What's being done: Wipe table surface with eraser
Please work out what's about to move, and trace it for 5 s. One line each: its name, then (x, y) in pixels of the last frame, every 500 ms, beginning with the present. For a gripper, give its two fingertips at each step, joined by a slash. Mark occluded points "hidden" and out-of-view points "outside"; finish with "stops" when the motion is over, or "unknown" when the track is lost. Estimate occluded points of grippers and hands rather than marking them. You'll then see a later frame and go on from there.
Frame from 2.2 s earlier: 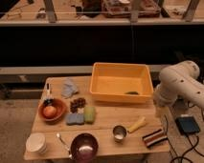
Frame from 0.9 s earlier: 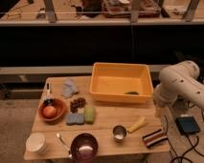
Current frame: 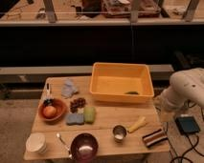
striped rectangular eraser: (155, 138) (155, 138) (155, 138) (155, 138) (155, 138) (154, 136) (152, 130) (147, 136) (143, 142) (144, 135) (145, 129)
yellow banana: (137, 125) (137, 125) (137, 125) (137, 125) (137, 125) (137, 125) (137, 125) (134, 131) (131, 137) stops
robot's right gripper: (162, 121)/(155, 102) (168, 135)/(159, 115) (164, 141)/(155, 121) (160, 144)/(152, 125) (158, 144)/(152, 130) (156, 137)/(154, 134) (151, 129)/(150, 126) (146, 129)/(145, 126) (142, 141)/(141, 138) (152, 141)/(151, 137) (153, 128)/(152, 125)

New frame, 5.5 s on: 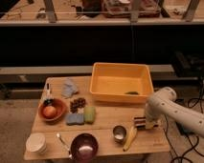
striped rectangular eraser: (146, 123) (149, 124) (153, 125) (156, 126) (148, 118) (139, 115) (137, 120) (144, 121) (149, 118) (140, 114) (139, 121)
yellow banana: (130, 138) (130, 140) (129, 142) (128, 144) stops
robot's right gripper: (145, 121)/(145, 118) (144, 125)/(143, 122) (148, 128)/(148, 125) (156, 123)/(155, 121) (149, 112)/(149, 109) (137, 113)/(136, 111) (134, 120)/(134, 117) (146, 121)/(146, 118) (150, 116)/(150, 113) (140, 111)/(140, 108) (138, 120)/(137, 117)

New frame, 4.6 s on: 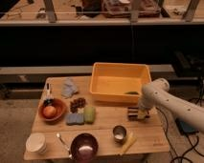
striped rectangular eraser: (138, 114) (140, 123) (152, 125) (147, 118) (140, 115) (139, 121) (149, 123) (150, 117) (139, 114) (137, 121) (148, 123)
robot's right gripper: (138, 111)/(138, 109) (140, 121)/(139, 118) (151, 123)/(151, 120) (150, 114)/(149, 111) (139, 113)/(139, 110) (137, 119)/(136, 116) (151, 123)/(150, 120) (151, 114)/(150, 112) (138, 111)/(138, 108) (135, 119)/(134, 117) (148, 122)/(147, 119)

